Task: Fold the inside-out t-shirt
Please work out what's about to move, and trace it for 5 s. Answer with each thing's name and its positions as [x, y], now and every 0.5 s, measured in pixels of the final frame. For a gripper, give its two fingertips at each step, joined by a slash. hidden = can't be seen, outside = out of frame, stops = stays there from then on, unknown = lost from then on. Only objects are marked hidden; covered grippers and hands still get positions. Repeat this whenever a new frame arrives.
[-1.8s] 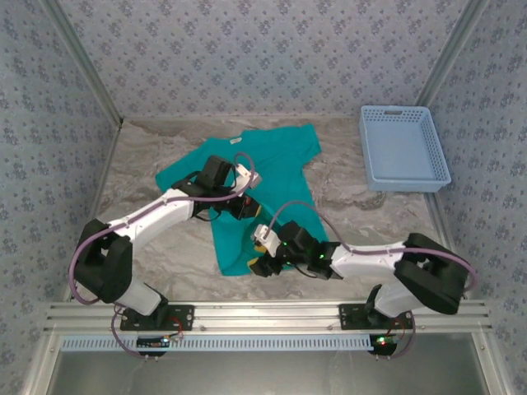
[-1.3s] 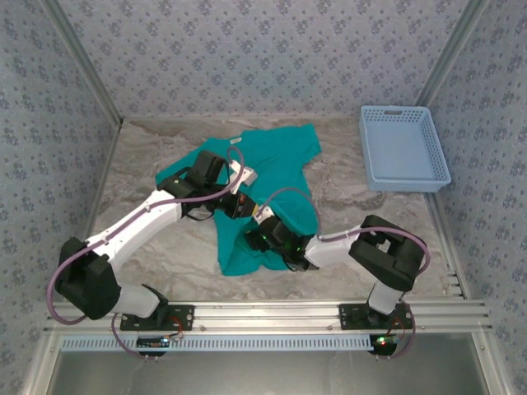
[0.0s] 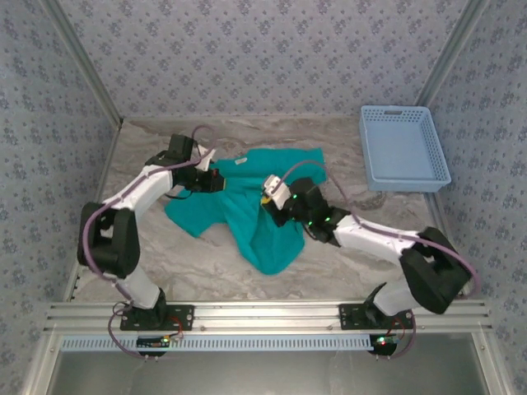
teal t-shirt: [255, 201] [261, 212] [263, 214] [263, 214] [264, 209] [267, 205] [265, 209] [258, 203] [255, 203] [257, 210] [258, 216]
robot's left gripper: [224, 186]/[225, 186] [205, 194]/[205, 194] [218, 188]/[230, 187] [262, 206]/[272, 211] [242, 180]/[242, 180] [209, 226]/[217, 222] [240, 192]/[251, 198] [234, 186]/[235, 186] [213, 216]/[218, 214] [220, 198]/[231, 200] [219, 200]/[231, 203]
robot's right gripper: [263, 201]/[263, 201] [299, 193]/[300, 193] [304, 226]/[313, 215] [292, 218]/[297, 211] [299, 202]/[299, 202] [295, 234]/[300, 224] [274, 220]/[278, 208] [280, 206]/[280, 205] [307, 222]/[311, 215] [262, 212]/[263, 207] [264, 216]/[266, 206]

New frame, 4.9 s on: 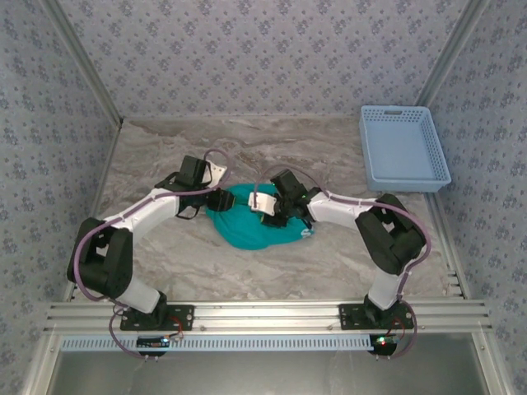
teal t-shirt: [259, 216] [255, 213] [251, 209] [250, 211] [252, 221] [253, 214] [250, 210] [255, 219] [256, 220] [257, 222] [260, 223]
robot's left gripper: [220, 197]/[231, 201] [218, 179]/[241, 189] [230, 189]/[241, 194] [239, 199]/[240, 198] [243, 198]/[244, 198] [240, 184]/[240, 184] [231, 190]/[237, 187] [222, 194]/[232, 192] [236, 217]/[247, 216] [218, 216]/[229, 213] [223, 244]/[237, 242]
robot's right gripper: [263, 219]/[264, 211] [261, 217]/[261, 216] [252, 224]/[251, 223] [258, 226]/[260, 211] [252, 224]/[255, 212] [264, 204]/[264, 203] [263, 250]/[262, 247] [267, 225]/[269, 213] [263, 232]/[264, 221] [229, 236]/[228, 229] [254, 231]/[258, 219]

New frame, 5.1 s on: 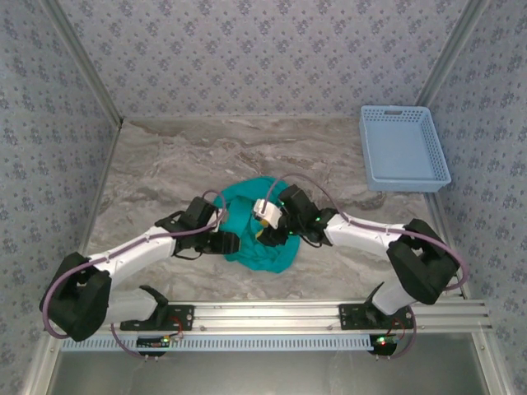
teal t-shirt: [260, 224] [260, 224] [261, 222] [261, 221] [261, 215] [261, 177] [275, 103] [298, 144] [278, 144] [276, 98] [275, 169]
robot's left gripper: [222, 246]/[237, 246] [226, 245]/[227, 245] [243, 228]/[244, 229] [248, 229]/[249, 229] [253, 214]/[254, 214] [242, 136]/[243, 136] [245, 58]/[247, 58] [237, 101]/[238, 102] [232, 63]/[233, 63] [231, 93]/[232, 94] [221, 235]/[236, 238]
robot's right gripper: [257, 236]/[262, 224] [270, 225]/[270, 225] [293, 217]/[303, 210] [272, 234]/[279, 218] [288, 198]/[289, 197] [302, 115]/[302, 115] [319, 54]/[320, 54] [340, 81]/[341, 81] [314, 51]/[315, 51] [313, 78]/[314, 78] [302, 232]/[315, 227]

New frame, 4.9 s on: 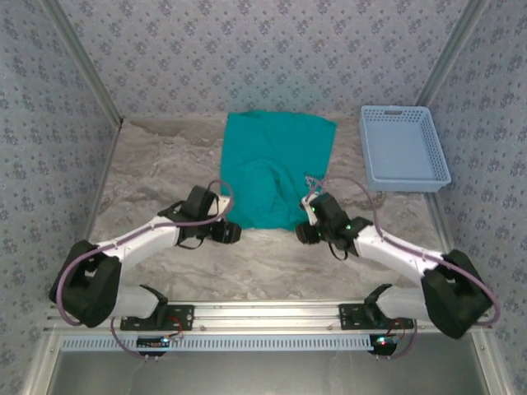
teal t-shirt: [275, 169] [276, 172] [276, 176] [278, 183] [280, 193] [281, 193] [281, 194] stops
robot's left gripper: [225, 229]/[239, 232] [238, 190]/[252, 191] [260, 192]/[266, 192] [247, 236]/[253, 236] [276, 219]/[287, 225] [277, 223]/[278, 223] [266, 235]/[271, 236] [272, 221]/[283, 225] [276, 227]/[278, 228] [275, 208]/[275, 208] [273, 213]/[273, 213]
robot's right gripper: [300, 228]/[310, 224] [280, 187]/[291, 184] [287, 179]/[288, 179] [306, 201]/[307, 201] [301, 211]/[311, 211] [305, 220]/[305, 220] [315, 227]/[315, 227] [305, 220]/[314, 219] [294, 221]/[304, 220] [280, 224]/[292, 221] [271, 220]/[276, 218]

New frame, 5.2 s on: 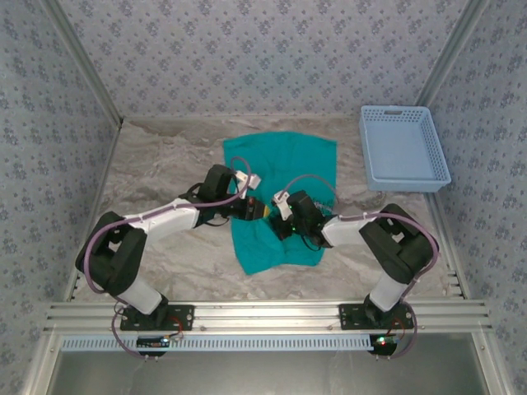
robot's left gripper: [267, 212]/[267, 212] [244, 218]/[250, 218] [250, 221]/[258, 224] [249, 219]/[258, 222] [249, 215]/[259, 217] [252, 203]/[263, 203] [246, 224]/[256, 225] [261, 250]/[266, 251] [261, 243]/[261, 243] [259, 248]/[259, 248] [263, 266]/[263, 266]
robot's right gripper: [273, 220]/[274, 220] [276, 225]/[276, 225] [297, 226]/[304, 223] [275, 222]/[282, 214] [274, 218]/[274, 218] [272, 253]/[272, 252] [279, 260]/[277, 246] [277, 233]/[277, 232] [276, 232]/[281, 219] [270, 227]/[271, 224] [286, 202]/[290, 198]

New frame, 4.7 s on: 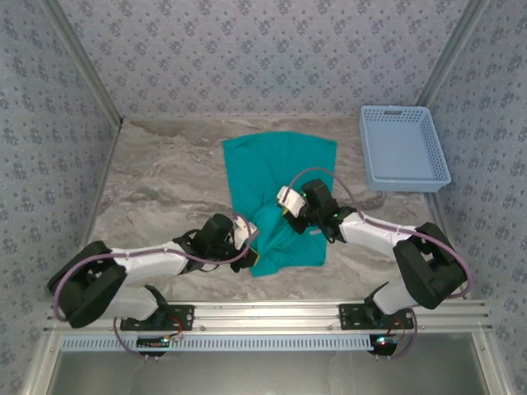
robot's left gripper: [259, 257]/[259, 258] [260, 260]/[265, 265] [262, 228]/[272, 235] [274, 226]/[274, 226] [275, 226]/[275, 226] [274, 226]/[274, 226] [272, 224]/[272, 224] stops
robot's right gripper: [284, 213]/[285, 212] [285, 211]/[290, 202] [289, 227]/[292, 217] [283, 235]/[283, 224] [277, 234]/[278, 222] [282, 221]/[282, 221] [276, 228]/[278, 217] [277, 217]/[277, 216] [278, 227]/[279, 217] [271, 221]/[272, 213] [271, 223]/[271, 215]

